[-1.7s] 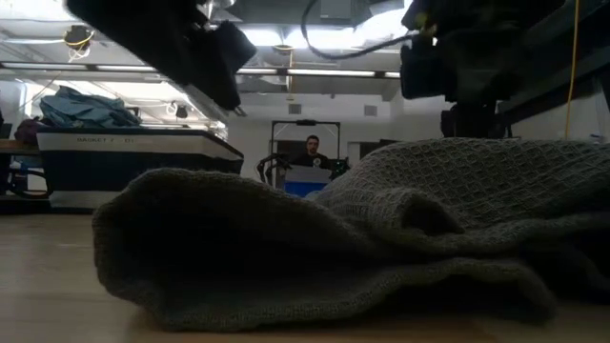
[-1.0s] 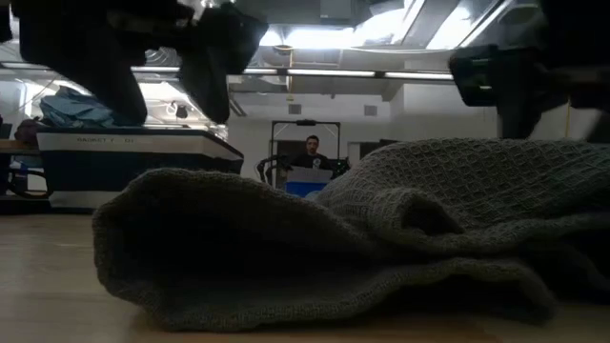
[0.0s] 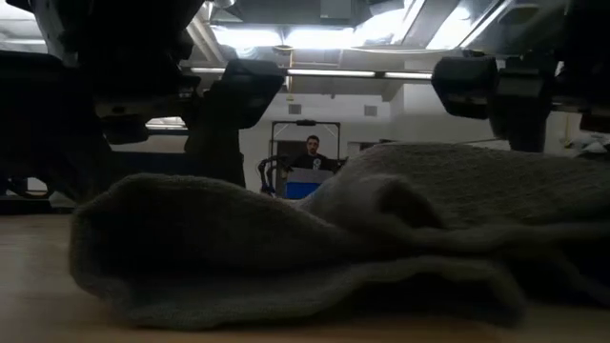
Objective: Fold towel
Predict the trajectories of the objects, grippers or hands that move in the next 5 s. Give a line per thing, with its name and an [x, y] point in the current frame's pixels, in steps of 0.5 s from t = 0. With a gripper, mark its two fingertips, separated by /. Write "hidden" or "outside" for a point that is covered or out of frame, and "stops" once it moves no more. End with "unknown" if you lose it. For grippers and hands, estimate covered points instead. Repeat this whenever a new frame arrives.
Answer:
gray waffle-weave towel: [353, 235] [351, 235] [345, 235] [330, 224] [321, 184] [332, 171] [348, 165] [364, 158] [352, 181] [348, 196] [345, 203]
left gripper: [114, 237]/[234, 217] [84, 258]/[206, 228] [63, 273]/[181, 238] [79, 237]/[166, 216] [101, 87]/[143, 88] [150, 59]/[178, 60] [206, 61]/[228, 59] [262, 62]/[278, 57] [262, 126]/[271, 119] [260, 161]/[270, 157] [259, 180]/[270, 175]
right gripper: [522, 212]/[608, 224] [526, 217]/[608, 230] [528, 223]/[608, 236] [522, 225]/[608, 239] outside outside outside [448, 102]/[457, 106] [409, 147]/[418, 148] [423, 182]/[431, 183] [443, 203]/[452, 205]

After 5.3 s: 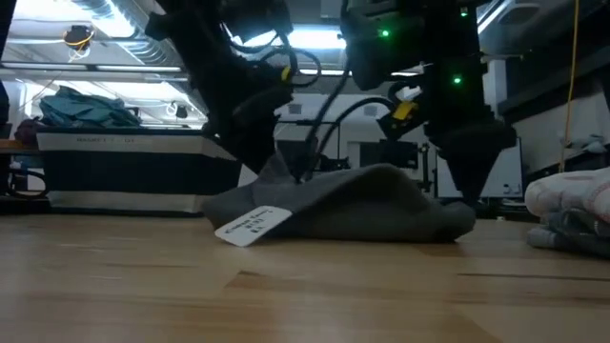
gray waffle-weave towel: [337, 203] [317, 191] [316, 195] [316, 200] [315, 204] [314, 209] [314, 209] [317, 208] [319, 207] [335, 207] [335, 208]
left gripper: [260, 175]/[272, 169] [268, 131]/[278, 125] [263, 144]/[273, 139] [261, 155]/[270, 150] [259, 165]/[268, 161] [256, 176]/[265, 172] [257, 177]/[266, 172] [247, 179]/[256, 175] [236, 163]/[245, 161] [234, 157]/[243, 156] [246, 149]/[253, 147]
right gripper: [467, 202]/[475, 204] [457, 188]/[464, 190] [419, 164]/[425, 165] [365, 171]/[372, 173] [310, 177]/[319, 181] [255, 184]/[266, 190] [261, 205]/[273, 210] [268, 196]/[280, 200] [306, 180]/[318, 184] [372, 186]/[383, 189] [363, 190]/[375, 192]

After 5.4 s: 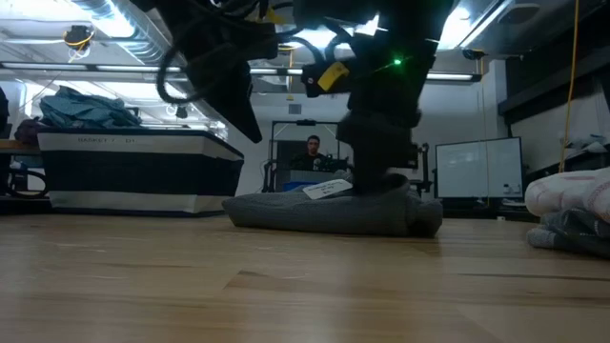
gray waffle-weave towel: [335, 209] [335, 209] [335, 209] [340, 212] [378, 211] [378, 211] [378, 211] [378, 211] [378, 211] [377, 211] [373, 212]
left gripper: [255, 143]/[261, 139] [255, 142]/[261, 138] [255, 142]/[261, 138] [254, 142]/[260, 138] [252, 143]/[259, 139] [250, 144]/[256, 141] [253, 154]/[260, 150] [270, 155]/[277, 150] [315, 114]/[321, 109] [315, 130]/[323, 126] [297, 166]/[306, 162]
right gripper: [356, 193]/[368, 195] [324, 199]/[335, 199] [339, 200]/[349, 201] [398, 203]/[410, 205] [412, 203]/[423, 205] [417, 197]/[427, 199] [429, 171]/[437, 173] [445, 137]/[453, 138] [465, 109]/[473, 117] [449, 89]/[453, 116] [452, 131]/[469, 145]

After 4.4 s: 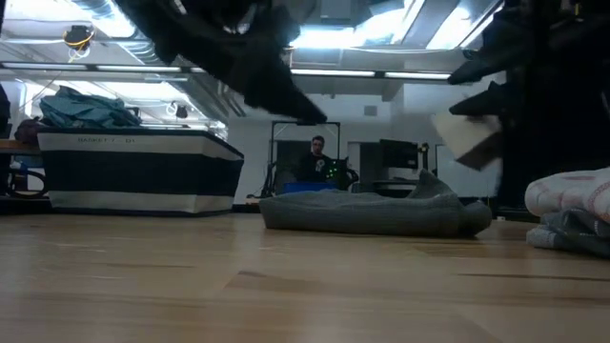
gray waffle-weave towel: [378, 211] [374, 212] [370, 213] [365, 214] [362, 215] [359, 215] [356, 215] [355, 215] [354, 215] [355, 215] [377, 212]
left gripper: [318, 123]/[327, 119] [301, 159]/[310, 154] [283, 194]/[292, 190] [270, 220]/[280, 215] [277, 207]/[286, 202] [283, 193]/[293, 188] [282, 186]/[292, 181] [257, 201]/[267, 195] [256, 210]/[269, 202] [238, 239]/[261, 223] [247, 205]/[258, 192]
right gripper: [449, 80]/[450, 111] [452, 123]/[466, 139] [454, 166]/[481, 168] [456, 201]/[492, 195] [453, 207]/[480, 211] [450, 213]/[469, 227] [448, 218]/[460, 240] [446, 218]/[458, 240] [445, 218]/[456, 240] [447, 218]/[458, 239] [476, 214]/[491, 239]

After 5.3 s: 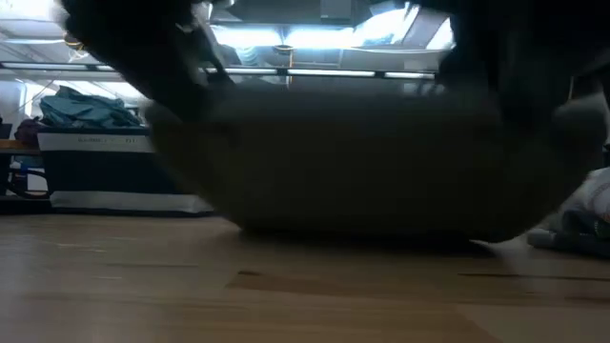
gray waffle-weave towel: [376, 159] [305, 114] [312, 148] [318, 179] [313, 197] [312, 201] [314, 207] [322, 213] stops
left gripper: [193, 122]/[224, 97] outside outside [214, 130]/[231, 121] [212, 163]/[227, 158] [247, 131]/[256, 126] [246, 164]/[259, 158] [225, 199]/[242, 191] [224, 175]/[238, 168] [268, 113]/[278, 106] [305, 101]/[343, 78]
right gripper: [486, 107]/[524, 131] outside outside [389, 110]/[402, 120] [392, 157]/[406, 161] [380, 145]/[389, 149] [360, 167]/[373, 171] [358, 193]/[376, 198] [368, 171]/[383, 176] [415, 93]/[423, 97] [478, 51]/[487, 57]

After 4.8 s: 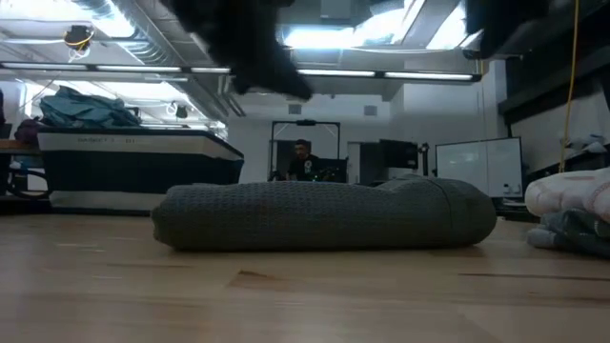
gray waffle-weave towel: [325, 214] [325, 214] [325, 214] [325, 214] [325, 215] [325, 215] [329, 214] [281, 212] [215, 214] [193, 216] [193, 216]
left gripper: [303, 100]/[312, 93] [308, 103]/[389, 55] [312, 136]/[394, 89] [316, 165]/[382, 133] [318, 190]/[357, 178] [309, 212]/[332, 200] [309, 208]/[345, 187] [272, 208]/[289, 198] [267, 203]/[282, 186] [287, 194]/[312, 165] [292, 194]/[319, 175]

